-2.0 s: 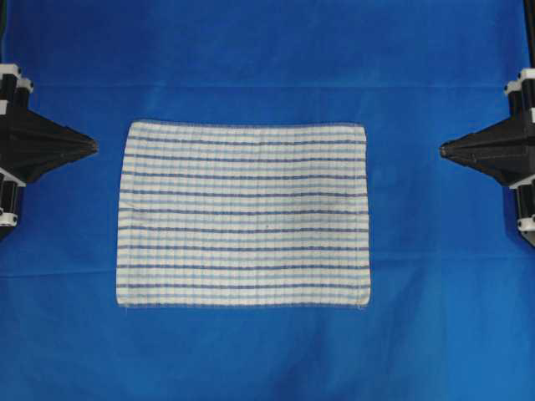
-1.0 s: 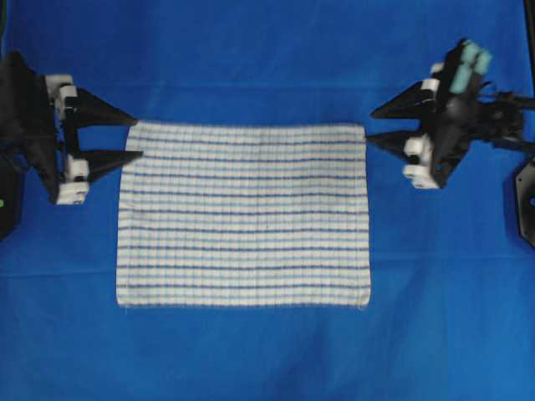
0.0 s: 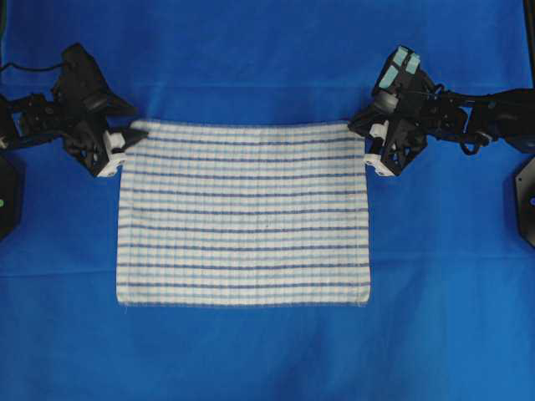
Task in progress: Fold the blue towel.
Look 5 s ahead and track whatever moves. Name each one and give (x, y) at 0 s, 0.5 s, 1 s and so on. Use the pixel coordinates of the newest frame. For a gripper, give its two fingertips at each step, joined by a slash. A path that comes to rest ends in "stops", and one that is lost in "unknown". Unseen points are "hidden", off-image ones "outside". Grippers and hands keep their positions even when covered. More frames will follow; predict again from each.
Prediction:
blue-striped white towel: (244, 215) (244, 214) (244, 216) (243, 227) (243, 242) (243, 256) (245, 260) (246, 261) (246, 261) (246, 259) (250, 253)
robot's left gripper: (137, 112)/(148, 135) (143, 130)/(144, 134) (136, 131)/(138, 136) (130, 200)/(130, 205) (121, 264)/(119, 269) (133, 280)/(131, 285) (138, 257)/(123, 307) (144, 213)/(142, 255) (137, 201)/(139, 241) (131, 214)/(132, 225) (134, 219)/(134, 223)
robot's right gripper: (351, 137)/(359, 119) (352, 135)/(359, 120) (356, 129)/(363, 113) (362, 198)/(365, 180) (371, 258)/(371, 239) (367, 272)/(366, 253) (362, 289)/(360, 239) (351, 241)/(358, 196) (353, 239)/(361, 197) (352, 227)/(357, 205) (354, 223)/(357, 209)

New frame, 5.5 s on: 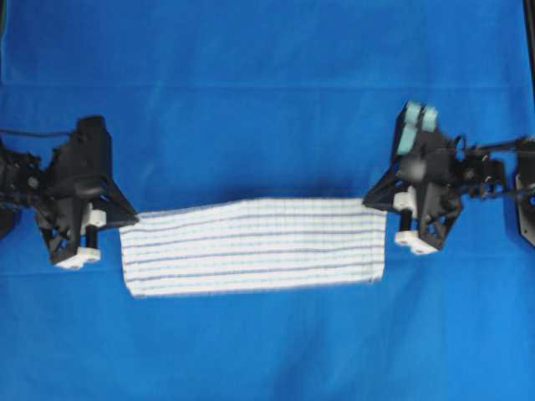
blue-striped white towel: (253, 246) (261, 209) (272, 179) (307, 152) (326, 155) (366, 164) (361, 172) (319, 176) (308, 174) (300, 172) (298, 171)
robot's left gripper: (138, 217)/(138, 222) (134, 222)/(134, 226) (192, 252)/(192, 257) (289, 286)/(288, 291) (342, 293)/(341, 298) (398, 294)/(397, 299) (368, 291)/(368, 296) (302, 286)/(301, 291) (291, 283)/(288, 304) (261, 250)/(257, 286) (217, 156)/(217, 192)
robot's right gripper: (366, 211)/(368, 195) (379, 198)/(381, 181) (352, 116)/(358, 101) (321, 41)/(330, 26) (308, 31)/(317, 16) (367, 34)/(377, 20) (345, 41)/(355, 27) (289, 42)/(297, 29) (286, 49)/(299, 28) (291, 54)/(314, 17) (334, 109)/(350, 63)

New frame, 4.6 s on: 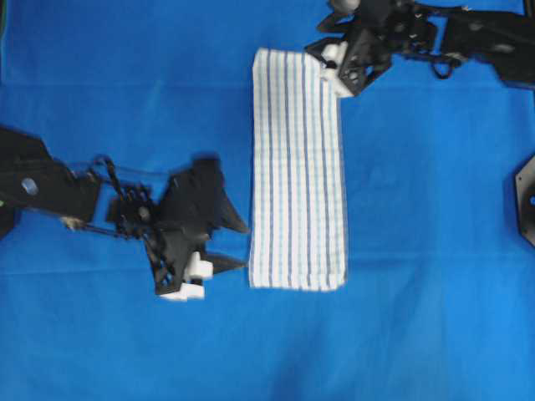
blue-striped white towel: (298, 171) (298, 171) (298, 171) (298, 171) (298, 171) (298, 171) (298, 167) (297, 163) (296, 160) (295, 156) (294, 178)
robot's left gripper: (251, 232)/(248, 267) (201, 139)/(202, 176) (179, 118)/(182, 156) (209, 78)/(221, 132) (254, 37)/(276, 81) (260, 37)/(283, 75) (273, 56)/(276, 60) (272, 49)/(275, 53) (274, 26)/(276, 30) (273, 58)/(275, 63) (267, 146)/(267, 151)
robot's right gripper: (300, 60)/(323, 21) (350, 125)/(362, 76) (368, 145)/(376, 95) (354, 100)/(373, 50) (334, 68)/(360, 30) (328, 77)/(353, 43) (331, 72)/(341, 59) (329, 67)/(339, 54) (332, 37)/(343, 25) (340, 67)/(350, 52) (346, 152)/(350, 134)

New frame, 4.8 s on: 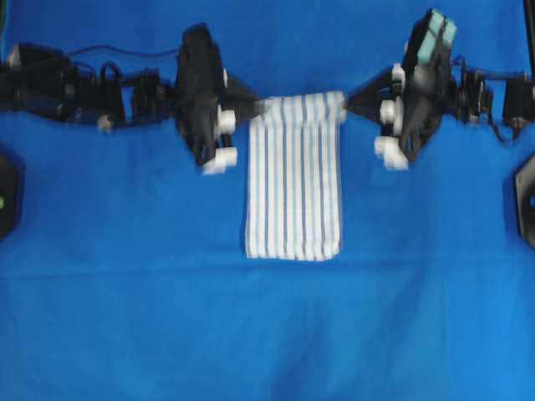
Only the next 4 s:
blue-striped white towel: (294, 170) (294, 190) (293, 197) stops
robot's left gripper: (268, 108)/(269, 113) (267, 190)/(267, 196) (265, 214)/(265, 220) (266, 210)/(265, 230) (254, 198)/(252, 229) (173, 171)/(169, 207) (94, 162)/(88, 199) (86, 170)/(80, 205) unknown
robot's right gripper: (345, 116)/(352, 98) (346, 199)/(349, 179) (344, 218)/(346, 199) (337, 221)/(340, 202) (334, 229)/(339, 184) (396, 200)/(397, 145) (454, 197)/(453, 143) (453, 203)/(451, 151) unknown

